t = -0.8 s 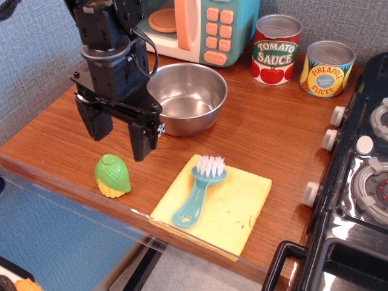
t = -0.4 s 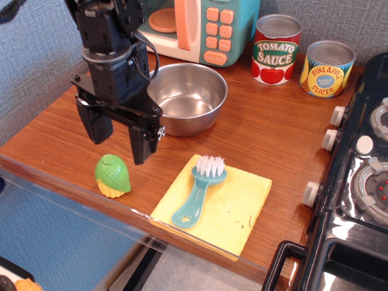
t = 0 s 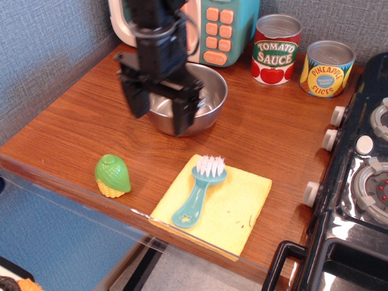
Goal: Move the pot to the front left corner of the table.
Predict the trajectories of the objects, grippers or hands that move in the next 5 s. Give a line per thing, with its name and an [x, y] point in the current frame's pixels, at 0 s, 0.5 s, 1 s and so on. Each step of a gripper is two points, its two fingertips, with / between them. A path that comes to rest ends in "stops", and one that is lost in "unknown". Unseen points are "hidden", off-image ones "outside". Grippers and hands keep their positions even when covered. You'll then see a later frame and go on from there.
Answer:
silver metal pot: [186, 99] [183, 99] [181, 99] [174, 100] [154, 86] [106, 66] [46, 95] [44, 108] [41, 120] [48, 121] [48, 126]
black robot gripper: [139, 115]/[181, 132] [164, 117]/[198, 132] [189, 119]/[216, 131] [200, 119]/[216, 127] [188, 101]/[196, 106] [144, 75]/[152, 81] [84, 107]/[93, 112] [80, 120]/[88, 125] [76, 132]/[84, 138] [74, 127]/[94, 134] [66, 126]/[96, 135]

